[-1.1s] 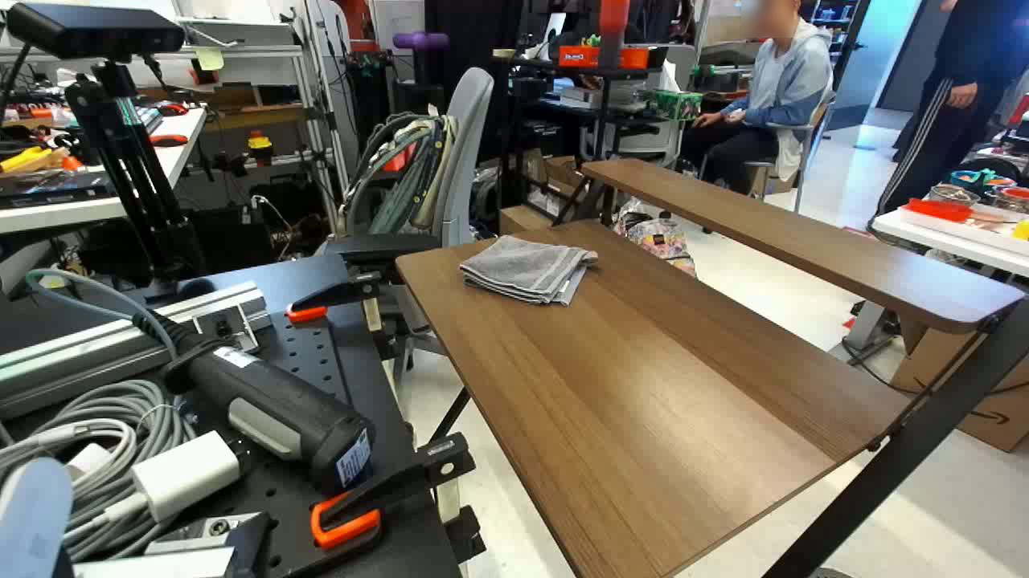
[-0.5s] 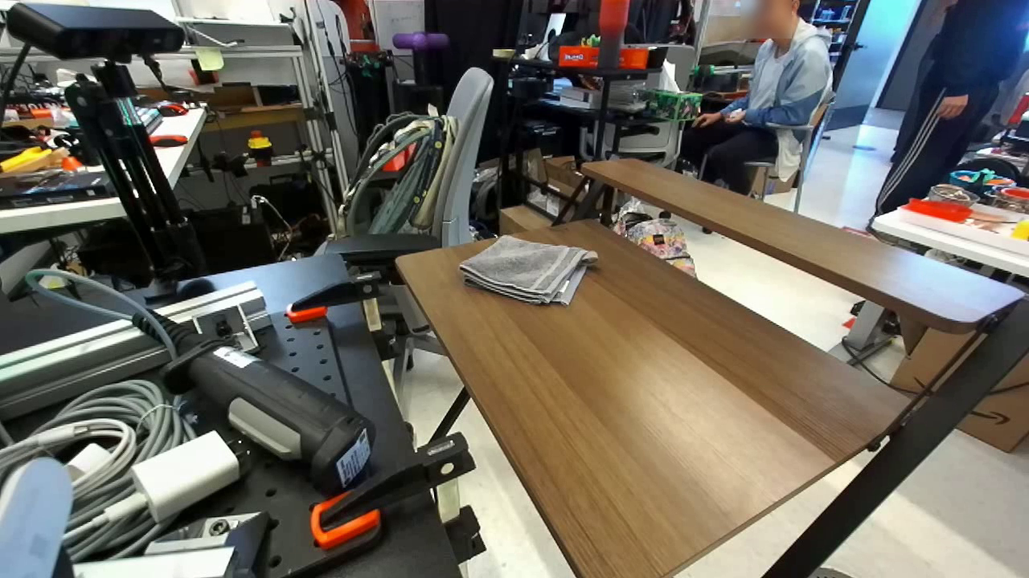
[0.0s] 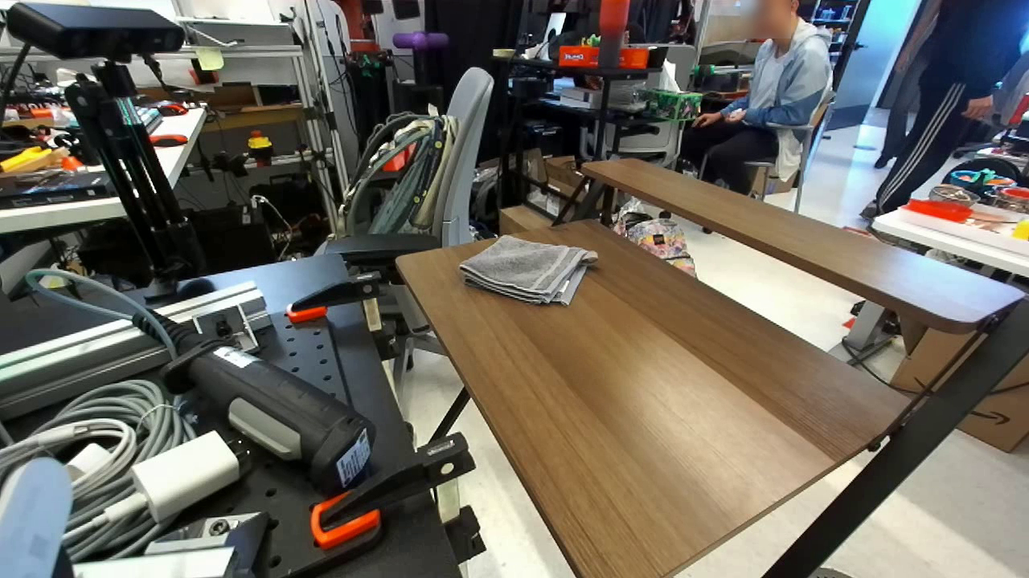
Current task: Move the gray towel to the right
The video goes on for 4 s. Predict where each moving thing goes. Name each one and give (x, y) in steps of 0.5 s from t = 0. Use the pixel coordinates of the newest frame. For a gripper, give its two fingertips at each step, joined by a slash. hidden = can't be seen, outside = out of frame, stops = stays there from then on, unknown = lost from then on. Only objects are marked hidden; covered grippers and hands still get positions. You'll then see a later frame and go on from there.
gray towel: (527, 268) (527, 268) (527, 268) (528, 268) (529, 270) (530, 271) (565, 293) (608, 321) (650, 348)
robot gripper: outside outside (487, 181)/(511, 188) (505, 218)/(529, 233) (513, 232)/(535, 250) (521, 246)/(542, 268) (560, 267)/(577, 295) (606, 289)/(618, 325) (653, 312)/(660, 354)

